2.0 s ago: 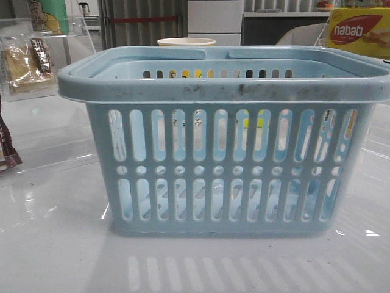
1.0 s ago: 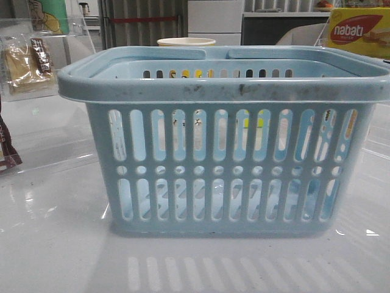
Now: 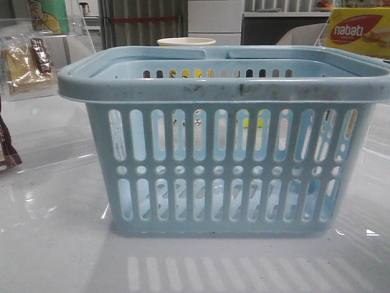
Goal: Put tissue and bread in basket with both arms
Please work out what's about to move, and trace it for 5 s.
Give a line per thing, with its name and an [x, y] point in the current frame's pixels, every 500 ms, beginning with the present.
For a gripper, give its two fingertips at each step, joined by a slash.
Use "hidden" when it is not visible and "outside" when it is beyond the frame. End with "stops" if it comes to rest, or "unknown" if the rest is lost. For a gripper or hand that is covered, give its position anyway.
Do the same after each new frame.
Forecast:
black tissue pack: hidden hidden hidden hidden hidden hidden hidden hidden hidden [244, 57] [263, 168]

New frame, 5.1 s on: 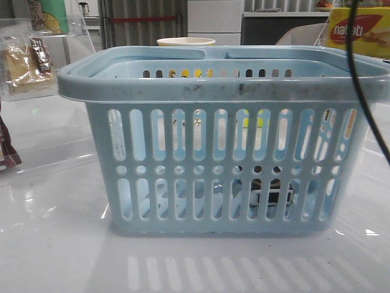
bread in clear wrapper: [28, 64] [28, 64] [28, 64] [28, 64] [28, 64] [28, 64] [18, 36] [43, 1] [183, 33] [189, 97] [189, 162]
left gripper: outside outside outside outside [41, 71]/[6, 66] [27, 72]/[3, 69] [10, 38]/[2, 37] outside [179, 21]/[165, 18] outside outside

